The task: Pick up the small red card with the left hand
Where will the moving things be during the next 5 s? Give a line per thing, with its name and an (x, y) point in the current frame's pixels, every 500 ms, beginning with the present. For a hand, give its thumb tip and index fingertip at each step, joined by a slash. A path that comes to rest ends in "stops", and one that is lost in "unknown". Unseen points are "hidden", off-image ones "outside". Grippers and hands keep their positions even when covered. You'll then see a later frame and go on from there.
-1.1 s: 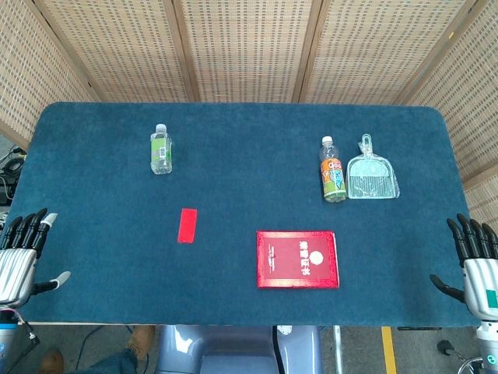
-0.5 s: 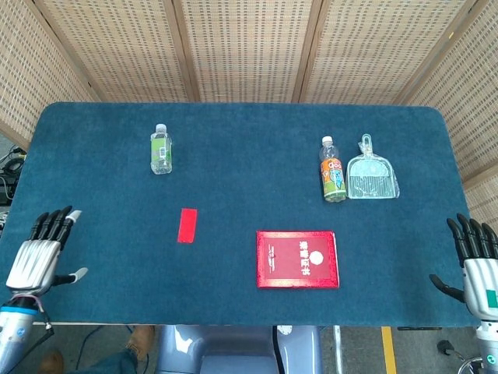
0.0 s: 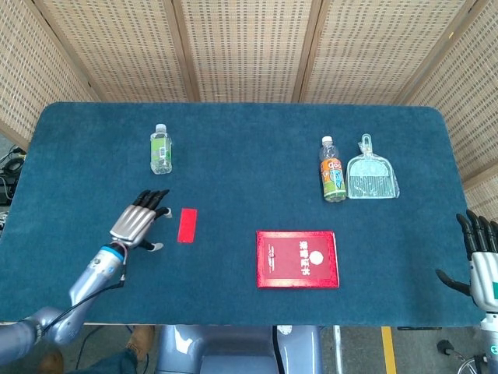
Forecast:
small red card: (188, 225) (188, 225) (188, 225) (188, 225) (188, 225) (188, 225) (188, 225) (188, 225) (188, 224) (187, 220) (191, 186)
left hand: (162, 245)/(170, 216) (181, 247)/(187, 223) (183, 246)/(188, 227) (184, 244)/(187, 227) (188, 239)/(190, 224) (189, 230)/(189, 216) (185, 238)/(188, 223) (186, 245)/(188, 231) (187, 240)/(187, 231) (184, 229)/(184, 224) (183, 191)/(183, 186)

